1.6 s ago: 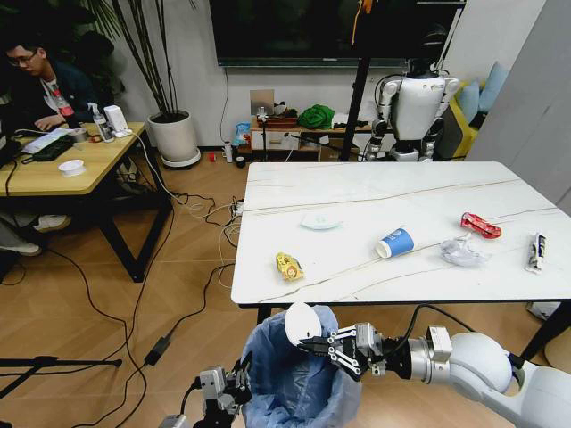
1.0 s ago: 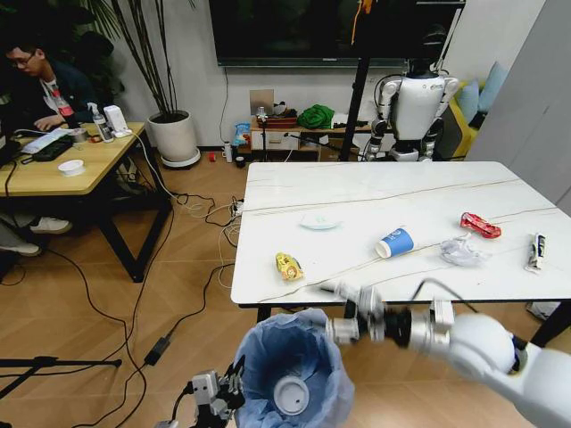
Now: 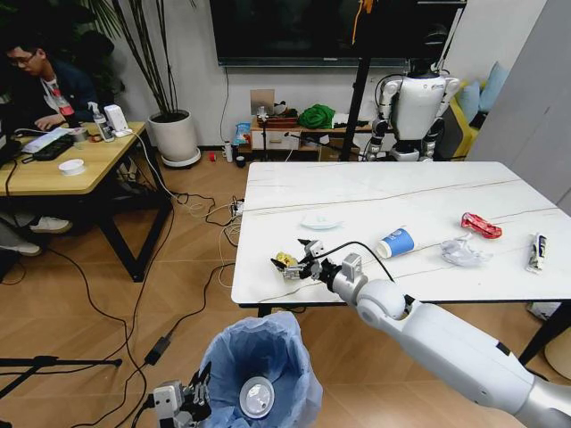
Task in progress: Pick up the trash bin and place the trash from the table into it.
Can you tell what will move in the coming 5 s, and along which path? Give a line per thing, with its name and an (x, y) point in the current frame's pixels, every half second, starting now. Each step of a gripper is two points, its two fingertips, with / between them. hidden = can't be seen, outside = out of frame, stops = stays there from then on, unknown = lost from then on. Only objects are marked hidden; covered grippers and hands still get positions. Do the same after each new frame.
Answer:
trash bin with blue liner: (260, 379) (259, 376) (258, 372) (263, 372) (273, 372) (286, 371) (293, 367) (294, 364) (292, 368) (288, 372) (285, 371)
white plastic cup lid: (257, 397) (257, 394) (256, 391) (261, 390) (270, 389) (282, 386) (290, 378) (293, 375) (290, 380) (284, 388) (281, 390)
yellow snack wrapper: (289, 267) (289, 265) (289, 264) (292, 258) (296, 257) (297, 262) (291, 288) (288, 322) (289, 377) (282, 380) (279, 382)
left gripper: (211, 360)/(208, 364) (210, 358)/(207, 362) (209, 356)/(206, 359) (214, 354)/(210, 357) (225, 351)/(221, 355) (238, 347)/(235, 351) (246, 339)/(242, 343) (247, 335)/(244, 339) (245, 339)/(242, 343) (240, 345)/(237, 349) (237, 347)/(233, 350)
right gripper: (270, 259)/(297, 240) (274, 263)/(295, 248) (277, 267)/(293, 257) (286, 263)/(295, 256) (294, 261)/(298, 256) (296, 269)/(300, 264) (291, 295)/(295, 292) (286, 325)/(297, 310) (286, 324)/(298, 292) (291, 284)/(314, 249) (297, 237)/(320, 216)

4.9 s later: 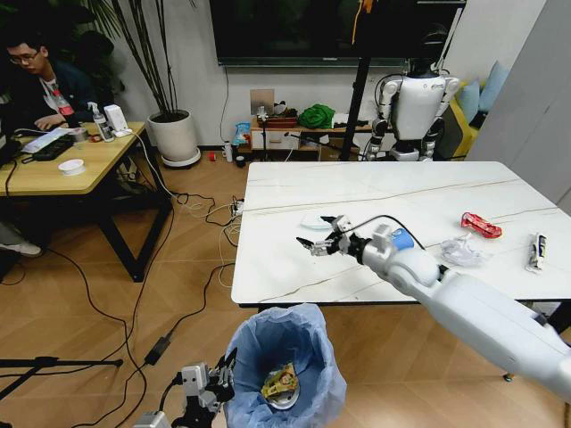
trash bin with blue liner: (285, 371) (281, 372) (277, 374) (273, 374) (272, 372) (270, 370) (283, 374) (289, 372) (295, 369) (295, 369) (290, 373)
white plastic cup lid: (282, 390) (278, 391) (274, 392) (271, 392) (270, 390) (269, 389) (280, 391) (286, 388) (292, 385) (292, 382) (287, 388)
yellow snack wrapper: (280, 382) (276, 383) (271, 384) (268, 384) (267, 382) (266, 381) (278, 383) (284, 381) (290, 378) (289, 375) (285, 381)
light blue face mask: (320, 221) (320, 221) (320, 221) (321, 222) (323, 223) (326, 224) (329, 217) (306, 239) (282, 264) (274, 303) (280, 360)
left gripper: (237, 347)/(234, 350) (234, 347)/(230, 351) (230, 348)/(226, 351) (227, 347)/(223, 351) (225, 346)/(222, 350) (224, 345)/(220, 349) (238, 345)/(235, 349) (244, 343)/(240, 347) (249, 341)/(245, 345) (249, 338)/(246, 342) (244, 343)/(240, 347)
right gripper: (296, 238)/(319, 217) (301, 234)/(324, 215) (306, 229)/(328, 213) (312, 227)/(330, 215) (319, 228)/(330, 221) (326, 229)/(329, 226) (329, 222)/(333, 220) (310, 245)/(314, 242) (290, 270)/(294, 267) (279, 305)/(281, 298) (283, 294)/(294, 269)

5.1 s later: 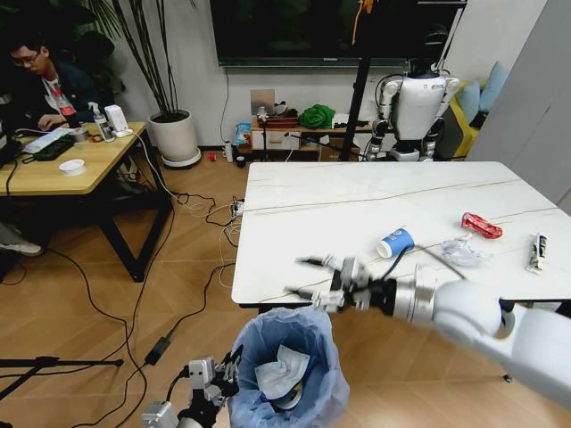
trash bin with blue liner: (289, 374) (283, 371) (277, 367) (274, 365) (272, 369) (273, 373) stops
white plastic cup lid: (285, 390) (280, 386) (275, 383) (273, 381) (269, 386) (270, 390) stops
light blue face mask: (282, 372) (276, 369) (271, 366) (268, 365) (264, 369) (265, 374) stops
crumpled white paper: (464, 252) (464, 252) (464, 252) (464, 252) (464, 252) (464, 252) (464, 252) (457, 252) (449, 253) (438, 254) (415, 254)
blue paper cup: (396, 243) (396, 243) (396, 243) (396, 243) (396, 243) (396, 243) (396, 243) (389, 243) (382, 244) (370, 244) (348, 245)
left gripper: (243, 344)/(239, 348) (237, 343)/(234, 346) (232, 341)/(228, 344) (227, 340)/(224, 343) (224, 345)/(221, 348) (225, 349)/(222, 352) stops
right gripper: (285, 289)/(297, 260) (365, 241)/(394, 224) (441, 211)/(483, 204) (477, 233)/(524, 230) (481, 253)/(527, 253) (474, 270)/(517, 272) (473, 280)/(514, 282) stops

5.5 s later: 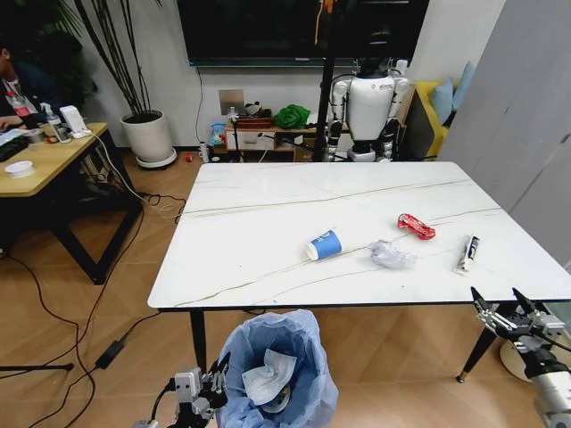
trash bin with blue liner: (277, 376) (273, 376) (267, 374) (265, 373) (263, 371) (262, 370) (263, 368) (271, 370) (287, 376) (302, 376) (321, 370)
white plastic cup lid: (274, 393) (269, 392) (264, 391) (262, 391) (261, 389) (259, 388) (260, 385) (268, 386) (283, 391) (298, 392) (317, 386)
light blue face mask: (269, 377) (264, 376) (260, 375) (257, 374) (255, 373) (254, 371) (255, 370) (263, 371) (278, 375) (294, 375) (313, 368)
crumpled white paper: (391, 254) (388, 254) (388, 254) (387, 254) (387, 255) (386, 256) (389, 257) (388, 256) (354, 250) (332, 286) (332, 324)
left gripper: (230, 351)/(227, 355) (226, 351)/(222, 355) (220, 351)/(217, 355) (218, 351)/(214, 355) (216, 351)/(212, 354) (214, 350)/(210, 353) (214, 348)/(211, 351) (223, 347)/(219, 351) (240, 349)/(236, 352) (255, 347)/(252, 350) (274, 340)/(271, 344)
right gripper: (472, 286)/(513, 287) (426, 266)/(467, 258) (377, 256)/(407, 241) (365, 255)/(392, 241) (366, 254)/(390, 243) (367, 254)/(387, 246) (373, 254)/(383, 251) (375, 255)/(380, 253) (343, 257)/(347, 254) (325, 300)/(332, 292) (327, 342)/(333, 331)

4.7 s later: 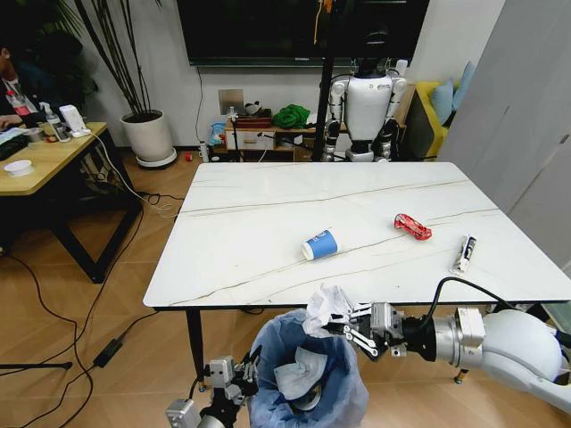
trash bin with blue liner: (308, 374) (330, 366) (329, 368) (318, 369) (305, 369) (295, 372) (292, 380) (286, 382) (277, 379) (272, 378) (271, 376)
white plastic cup lid: (304, 391) (326, 382) (324, 384) hidden hidden hidden hidden hidden hidden hidden hidden
light blue face mask: (300, 374) (321, 365) (317, 366) (307, 367) (296, 367) (287, 371) (284, 378) (277, 379) (268, 375) (264, 375) (263, 374)
crumpled white paper: (327, 311) (335, 333) (315, 348) (309, 365) (306, 383) (302, 395) (301, 404) (295, 407) (286, 404) (282, 403) (281, 400)
left gripper: (261, 345)/(258, 349) (283, 337)/(279, 341) (280, 339)/(276, 343) (270, 340)/(266, 344) (258, 340)/(255, 344) (249, 345)/(245, 349) (244, 353)/(241, 357) (238, 355)/(234, 359) (228, 353)/(224, 356) (224, 353)/(220, 356) (223, 352)/(219, 356)
right gripper: (322, 327)/(330, 317) (330, 352)/(335, 341) (323, 363)/(325, 329) (328, 369)/(329, 324) (336, 374)/(338, 321) (337, 344)/(346, 294) (340, 285)/(358, 250) (337, 256)/(359, 231) (328, 248)/(348, 229) (327, 254)/(346, 235) (322, 257)/(343, 240)

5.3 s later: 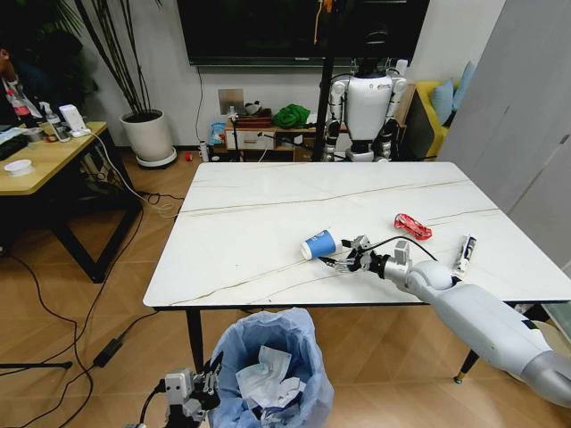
trash bin with blue liner: (270, 374) (270, 373) (272, 371) (292, 370) (302, 368) (301, 368) (295, 370) (284, 366) (277, 364) stops
light blue face mask: (263, 374) (263, 372) (266, 370) (284, 368) (293, 366) (292, 368) (286, 369) (276, 365) (270, 363) stops
crumpled white paper: (281, 399) (281, 397) (283, 395) (302, 392) (310, 390) (308, 391) (301, 392) (291, 387) (284, 385) stops
blue paper cup: (320, 244) (321, 242) (321, 244) (313, 272) (304, 317) (295, 363) (288, 373) (277, 369) (271, 367) stops
left gripper: (223, 351)/(219, 355) (223, 349)/(219, 353) (225, 347)/(221, 351) (245, 344)/(241, 348) (255, 340)/(251, 344) (254, 340)/(250, 344) (247, 344)/(243, 348) (236, 342)/(232, 345) (229, 341)/(226, 344) stops
right gripper: (318, 258)/(340, 241) (320, 253)/(334, 244) (322, 254)/(328, 251) (324, 289)/(328, 285) (328, 326)/(327, 316) (331, 327)/(331, 305) (355, 252)/(373, 224) (423, 237)/(457, 222) (453, 265)/(491, 258) (449, 275)/(485, 271) (449, 279)/(485, 275)

